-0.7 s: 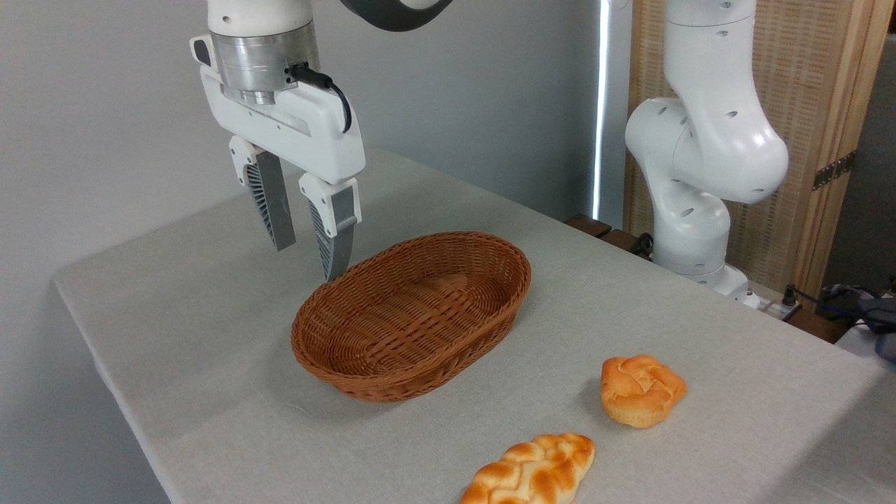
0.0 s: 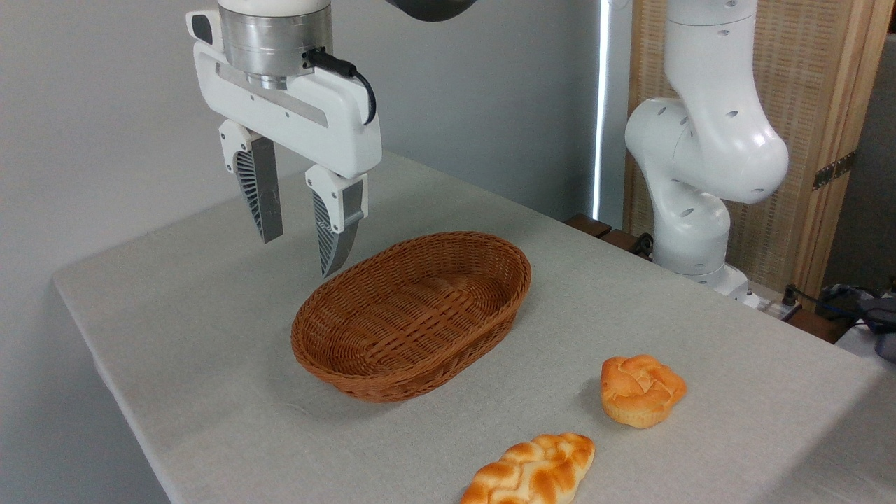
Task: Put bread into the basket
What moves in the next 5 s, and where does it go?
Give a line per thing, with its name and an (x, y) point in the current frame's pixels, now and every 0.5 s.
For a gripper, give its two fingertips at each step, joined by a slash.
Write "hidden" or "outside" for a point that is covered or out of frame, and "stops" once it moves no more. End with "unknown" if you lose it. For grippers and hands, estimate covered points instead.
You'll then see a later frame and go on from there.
braided bread loaf: (526, 476) (526, 476) (526, 476) (526, 476) (526, 476) (525, 477) (523, 478) (521, 479) (496, 449) (454, 400) (400, 327)
robot gripper: (269, 241)/(329, 276) (343, 269)/(404, 304) (417, 297)/(479, 333) (496, 386)/(559, 434) (498, 444)/(563, 490) (503, 469)/(573, 503) (502, 473)/(559, 503) (503, 475)/(544, 503) (481, 441)/(515, 468) (445, 382)/(476, 407) (393, 312)/(418, 337)

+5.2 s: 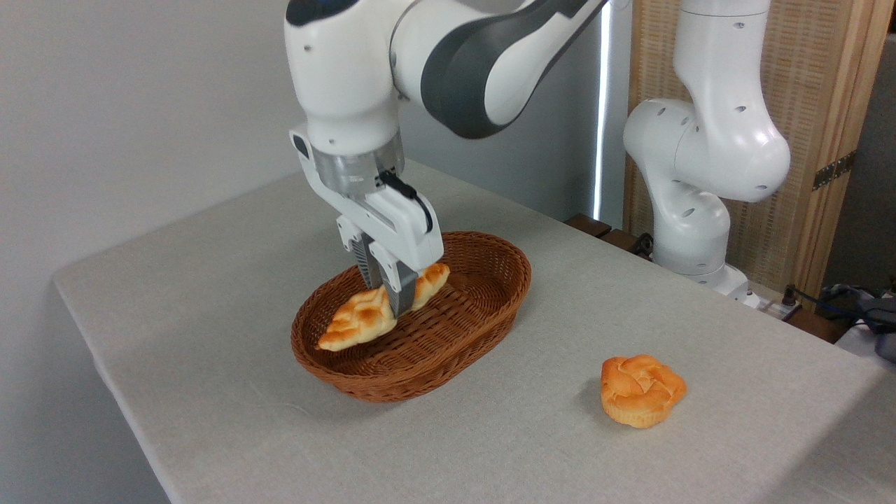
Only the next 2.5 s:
braided bread loaf: (382, 308) (402, 325) (408, 335) (414, 346) stops
robot gripper: (377, 294)/(399, 316) (396, 312)/(417, 335) (391, 307)/(421, 337) (386, 302)/(426, 340) (346, 251)/(386, 291) (330, 230)/(377, 266)

